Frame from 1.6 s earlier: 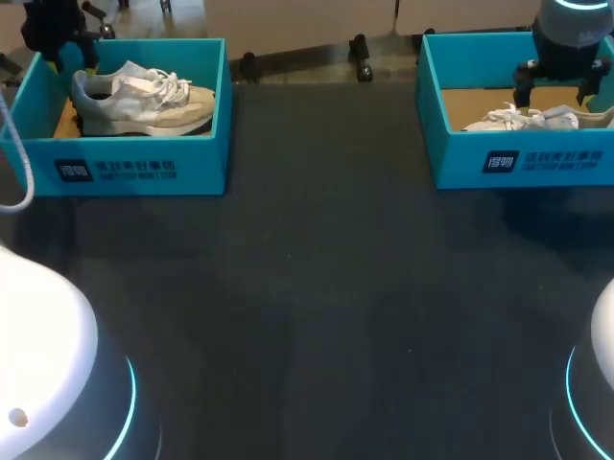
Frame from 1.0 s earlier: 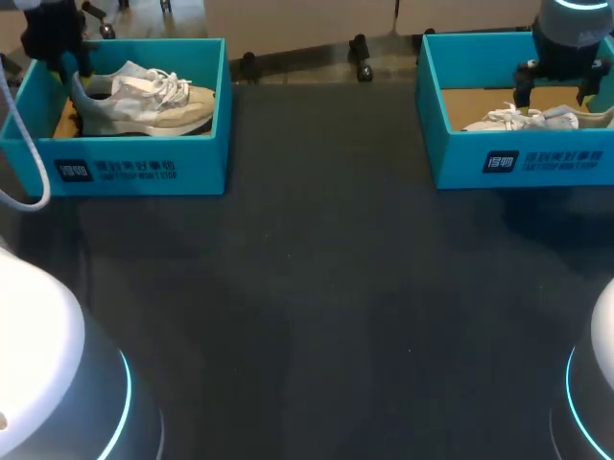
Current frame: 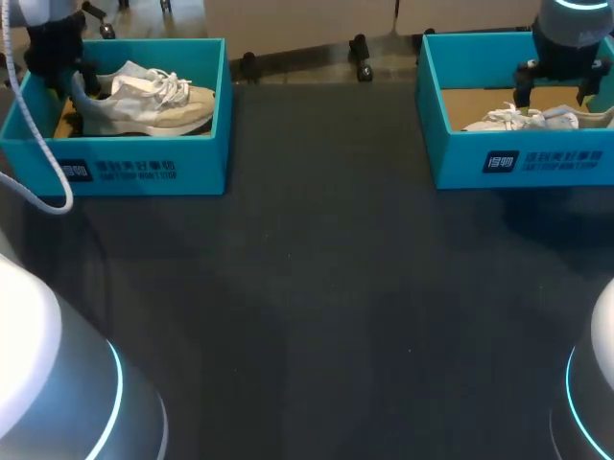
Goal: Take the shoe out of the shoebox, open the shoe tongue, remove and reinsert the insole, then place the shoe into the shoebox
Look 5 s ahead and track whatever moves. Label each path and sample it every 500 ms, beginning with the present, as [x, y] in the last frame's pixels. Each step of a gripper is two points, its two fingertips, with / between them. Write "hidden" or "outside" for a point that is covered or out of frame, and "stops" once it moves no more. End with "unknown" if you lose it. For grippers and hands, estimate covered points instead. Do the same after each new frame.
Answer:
white and beige sneaker: [142, 103] [142, 103] [141, 103] [137, 99] [133, 67] [127, 51] [120, 36] [113, 20] [112, 30] [116, 45] [129, 71]
robot's left gripper: [92, 104]/[64, 99] [89, 108]/[69, 105] [85, 106]/[72, 104] [79, 97]/[72, 96] [71, 69]/[63, 68] [51, 38]/[42, 36] [36, 16]/[27, 15] [39, 19]/[30, 18] [37, 30]/[28, 29] [36, 46]/[26, 44] [45, 69]/[34, 68]

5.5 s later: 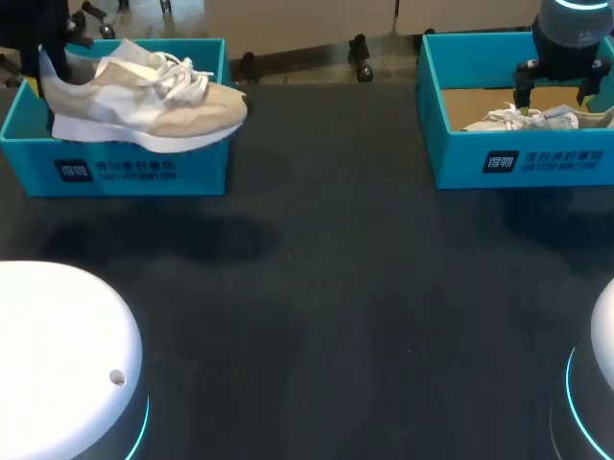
white and beige sneaker: [142, 103] [169, 129] [214, 149] [258, 169] [287, 181] [292, 184] [302, 200] [313, 235] [318, 264] [319, 282] [319, 294]
robot's left gripper: [54, 97]/[43, 95] [76, 123]/[65, 121] [120, 144]/[109, 141] [168, 165]/[158, 163] [195, 174]/[185, 172] [197, 174]/[186, 171] [206, 200]/[195, 199] [217, 237]/[207, 236] [225, 260]/[216, 259] [229, 281]/[220, 280] [233, 294]/[223, 293]

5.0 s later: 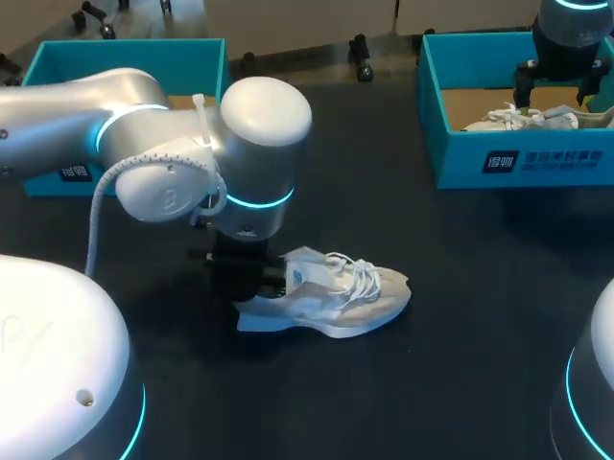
robot's left gripper: [233, 294]/[223, 293] [243, 295]/[219, 294] [261, 275]/[208, 278] [251, 246]/[199, 264] [223, 223]/[180, 254] [194, 231]/[156, 266] [191, 231]/[154, 267] [180, 223]/[153, 260] [171, 236]/[153, 275] [173, 251]/[159, 288] [171, 266]/[161, 304]

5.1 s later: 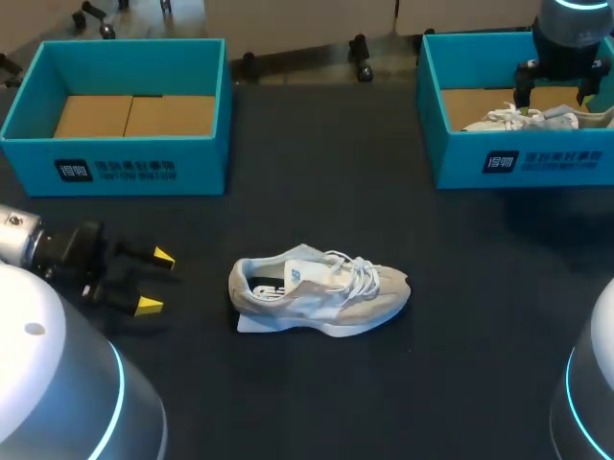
robot's left gripper: [172, 267]/[162, 305] [172, 267]/[162, 305] [176, 262]/[170, 300] [202, 275]/[201, 314] [226, 283]/[226, 322] [244, 287]/[244, 327] [249, 285]/[249, 324] [250, 274]/[251, 314] [253, 282]/[253, 322] [259, 279]/[259, 319] [263, 283]/[262, 320]

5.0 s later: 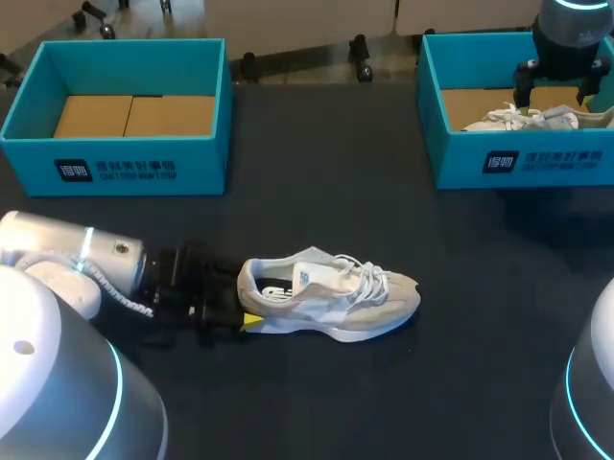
white and beige sneaker: [327, 296] [318, 288] stops
robot's left gripper: [263, 283]/[262, 320] [255, 275]/[253, 311] stops
robot's right gripper: [527, 113]/[577, 103] [527, 113]/[577, 103] [527, 113]/[577, 103] [520, 112]/[571, 105] [494, 100]/[545, 97] [442, 111]/[493, 110] [389, 136]/[441, 138] [352, 163]/[404, 168] [344, 171]/[396, 177] [341, 177]/[394, 183] [314, 199]/[368, 207]

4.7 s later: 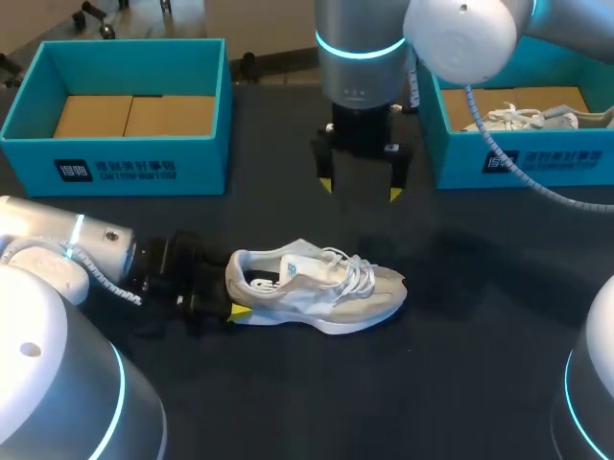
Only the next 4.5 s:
robot's right gripper: [334, 190]/[388, 197] [300, 203]/[355, 209] [281, 233]/[335, 236] [274, 264]/[326, 260] [274, 280]/[324, 270] [287, 290]/[335, 277] [304, 281]/[347, 269] [328, 268]/[335, 266] [351, 272]/[353, 271] [376, 284]/[377, 284]

